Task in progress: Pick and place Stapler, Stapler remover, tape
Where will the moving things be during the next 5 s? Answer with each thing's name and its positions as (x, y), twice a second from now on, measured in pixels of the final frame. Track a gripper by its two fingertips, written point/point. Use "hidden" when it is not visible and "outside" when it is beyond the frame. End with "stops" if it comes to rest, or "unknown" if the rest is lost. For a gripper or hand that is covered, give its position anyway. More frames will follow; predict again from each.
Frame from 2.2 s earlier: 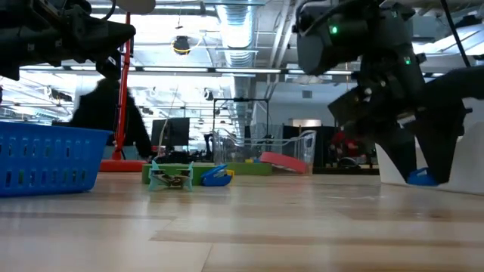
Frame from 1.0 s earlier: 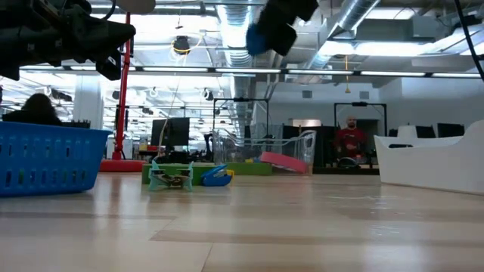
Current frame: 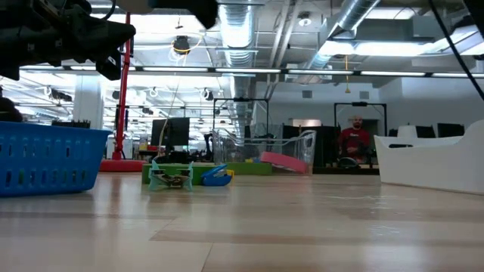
small blue stapler: hidden hidden (49, 19) (45, 51) hidden hidden hidden hidden hidden hidden hidden
robot's right gripper: outside/(151, 1) outside/(73, 2) (38, 1)/(56, 28) (43, 6)/(63, 35) (55, 20)/(76, 49) outside/(87, 32) outside/(129, 20) (164, 10)/(171, 31) (220, 39)/(225, 51) (252, 68)/(254, 77) (298, 88)/(295, 92)

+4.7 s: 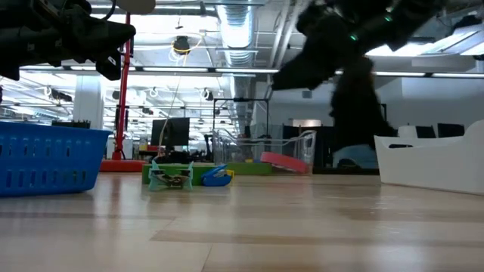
robot's right gripper: (270, 79)/(269, 87) (316, 90)/(314, 92) (355, 97)/(355, 97) (377, 89)/(377, 89) (373, 96)/(373, 96) (375, 96)/(375, 96) (378, 78)/(378, 78) (383, 65)/(383, 65) stops

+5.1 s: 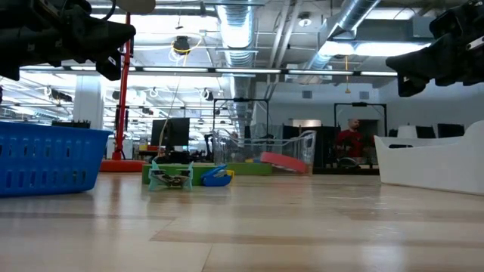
robot's left gripper: (134, 29)/(134, 29) (134, 29)/(134, 29) (134, 28)/(134, 28) (132, 18)/(131, 18) (140, 9)/(139, 9) outside (163, 8)/outside (164, 23)/(157, 1) (170, 52)/(166, 28) (168, 59)/(168, 37) (172, 66)/(176, 45)

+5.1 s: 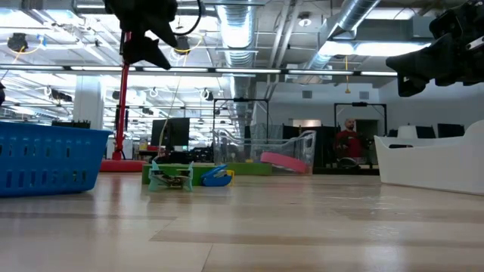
green tape roll: (183, 174) (183, 174) (183, 174) (183, 174) (183, 174) (183, 174) (183, 174) (187, 158) (197, 125) (222, 88) (237, 82)
robot's left gripper: (171, 69)/(176, 47) (160, 90)/(171, 71) (151, 124)/(168, 113) (146, 153)/(164, 151) (157, 160)/(176, 158) (160, 173)/(179, 172) (160, 180)/(171, 180) (169, 164)/(176, 163) (181, 136)/(187, 133) (213, 98)/(217, 95) (229, 88)/(232, 87)

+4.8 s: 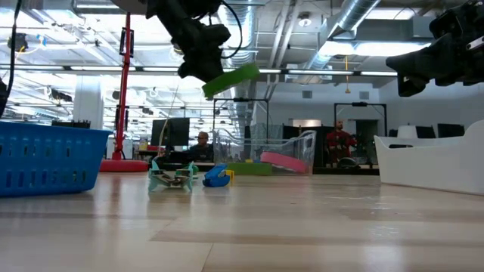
green tape roll: (231, 80) (247, 85) (249, 97) (249, 114) (240, 141) stops
robot's left gripper: (223, 90)/(226, 87) (238, 86)/(241, 86) (244, 99)/(247, 100) (241, 103)/(246, 105) (242, 102)/(252, 105) (235, 70)/(244, 71) (225, 73)/(233, 73) (223, 79)/(232, 75) (204, 116)/(206, 111) (199, 138)/(193, 138) (196, 158)/(188, 159)

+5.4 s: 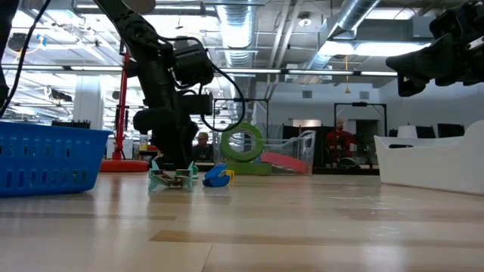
small green stapler: (188, 172) (188, 172) (188, 172) (188, 170) (192, 134) (160, 112) (119, 96) (83, 82) (69, 76) (61, 72) hidden
robot's left gripper: (193, 170)/(186, 172) (192, 170)/(188, 171) (191, 171)/(188, 171) (190, 170)/(189, 170) (196, 132)/(194, 132) (187, 97)/(183, 95) (127, 88)/(121, 84) (84, 78)/(74, 71) (73, 74)/(60, 65) (82, 80)/(50, 58) (89, 84)/(46, 56)

